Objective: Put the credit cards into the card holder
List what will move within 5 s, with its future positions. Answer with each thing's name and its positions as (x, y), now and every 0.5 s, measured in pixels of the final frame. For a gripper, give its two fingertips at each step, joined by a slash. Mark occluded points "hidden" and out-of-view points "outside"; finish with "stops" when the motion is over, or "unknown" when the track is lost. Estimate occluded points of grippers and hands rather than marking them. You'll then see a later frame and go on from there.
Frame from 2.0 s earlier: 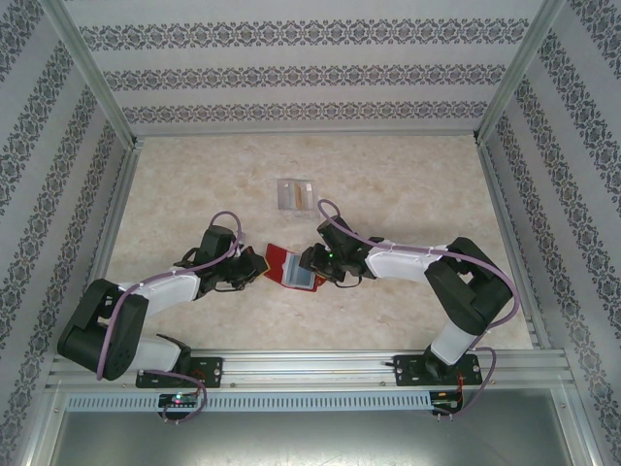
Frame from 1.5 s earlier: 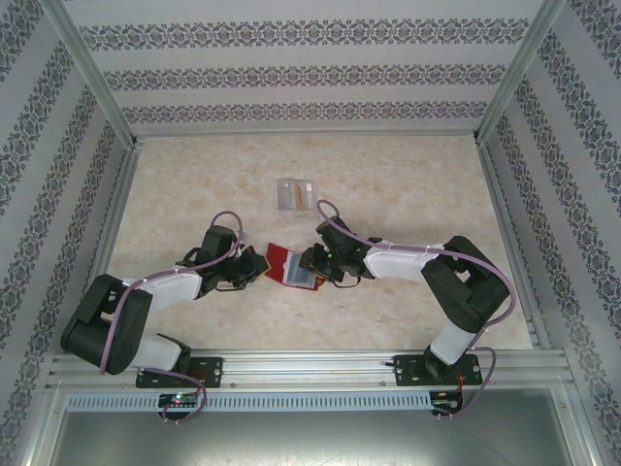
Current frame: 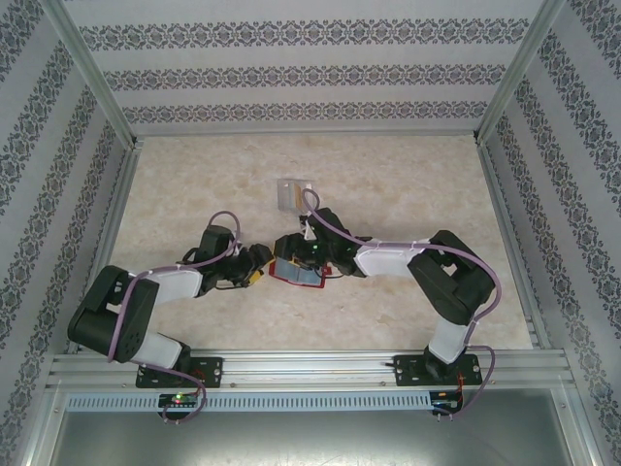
clear plastic card stand: (296, 197) (296, 197) (297, 197) (299, 199) (299, 199) (299, 199) (305, 200) stops
robot's left gripper: (262, 271)/(274, 258) (244, 262)/(259, 248) (260, 211)/(277, 203) (283, 194)/(299, 189) (288, 196)/(302, 191) (292, 198)/(303, 194) (297, 200)/(303, 197) (299, 201)/(305, 199) (301, 198)/(309, 194) (302, 191)/(309, 188) (292, 195)/(302, 191)
robot's right gripper: (274, 253)/(285, 258) (285, 245)/(296, 251) (324, 210)/(337, 215) (351, 202)/(365, 209) (362, 206)/(375, 213) (364, 209)/(377, 217) stops

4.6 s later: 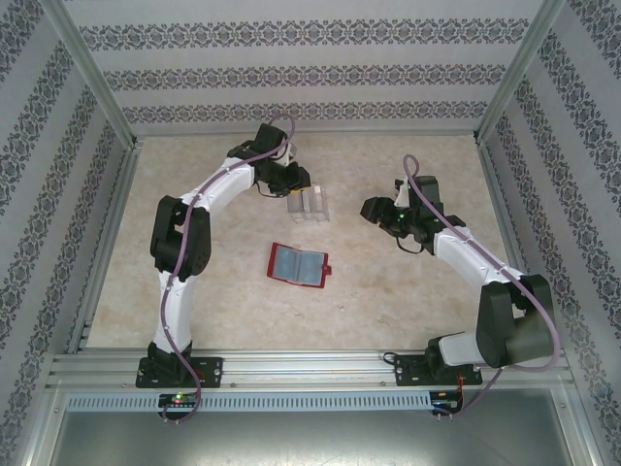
robot's left gripper: (302, 189)/(308, 187) (291, 196)/(301, 192) (295, 198)/(305, 194) (301, 198)/(304, 196) stops

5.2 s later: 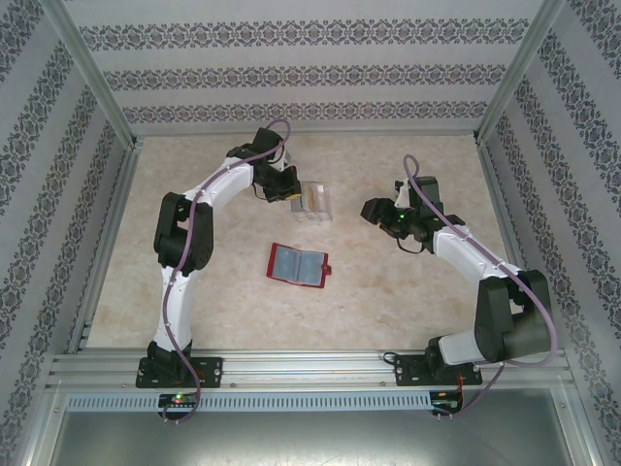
blue credit card: (302, 196) (297, 195) (294, 192) (297, 187) (308, 182) (313, 187) (311, 211) (310, 235) (305, 256) (302, 265) (303, 263)
robot's left gripper: (298, 195)/(298, 194) (290, 192)/(291, 191) (288, 186)/(289, 185) (289, 182)/(289, 182) (298, 181)/(299, 181) (304, 179)/(304, 179) (306, 180)/(307, 180) (296, 191)/(303, 184) (258, 252)/(274, 244) (264, 263)/(277, 258) (269, 265)/(282, 260)
robot's right gripper: (363, 212)/(375, 220) (363, 212)/(375, 220) (363, 211)/(375, 219) (357, 210)/(369, 217) (337, 194)/(344, 202) (320, 188)/(327, 197) (320, 182)/(323, 187) (318, 209)/(318, 209) (299, 267)/(299, 267) (306, 265)/(306, 265) (304, 268)/(304, 268)

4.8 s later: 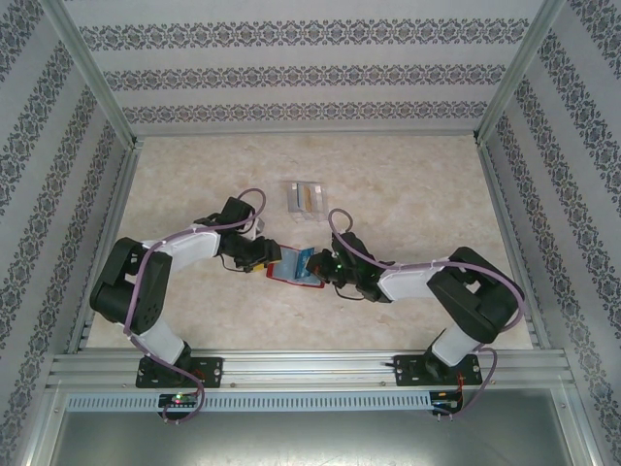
robot's right gripper: (307, 265)/(307, 265) (301, 265)/(301, 265) (299, 266)/(299, 266) (291, 262)/(295, 266) (289, 263)/(297, 269) (297, 265)/(311, 269) (301, 269)/(317, 269) (306, 268)/(321, 267) (301, 271)/(312, 270) (299, 264)/(313, 262) (303, 266)/(319, 266)

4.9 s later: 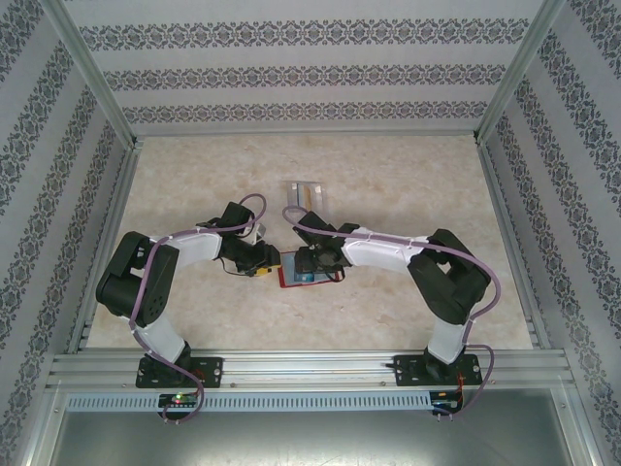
blue credit card: (305, 267) (303, 267) (299, 267) (297, 267) (293, 269) stops
robot's right gripper: (303, 266)/(319, 265) (299, 265)/(312, 265) (293, 265)/(307, 264) (291, 267)/(304, 265) (286, 271)/(299, 269) (286, 270)/(299, 268) (287, 267)/(301, 264) (287, 265)/(300, 262) (286, 267)/(299, 264) (283, 268)/(295, 266) (291, 264)/(305, 261)

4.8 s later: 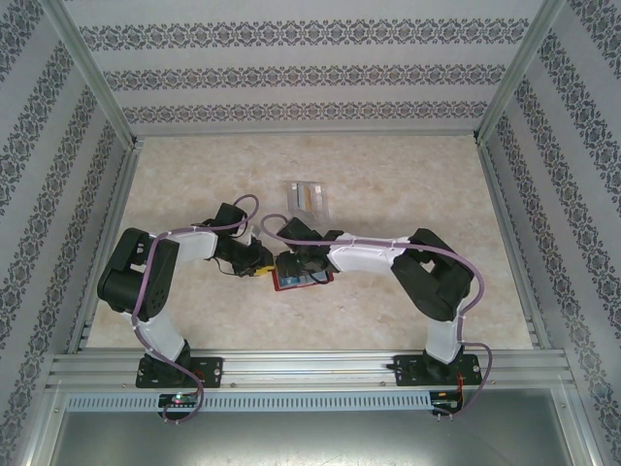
blue credit card: (289, 270) (288, 271) (288, 271) (288, 271) (288, 271) (288, 271) (291, 270) (298, 268) (309, 267) stops
robot's left gripper: (270, 269)/(274, 267) (265, 262)/(275, 256) (258, 270)/(269, 264) (257, 270)/(268, 265) (256, 270)/(267, 265) (256, 270)/(267, 265) (256, 268)/(267, 263) (249, 261)/(260, 255) (251, 246)/(262, 239) (270, 208)/(282, 202) (296, 191)/(308, 185)
robot's right gripper: (284, 268)/(297, 265) (313, 259)/(330, 256) (319, 261)/(336, 260) (315, 264)/(332, 262) (307, 278)/(325, 277) (305, 275)/(322, 274) (289, 273)/(305, 273) (268, 274)/(281, 274) (269, 241)/(280, 239) (323, 203)/(339, 205) (349, 207)/(365, 210)

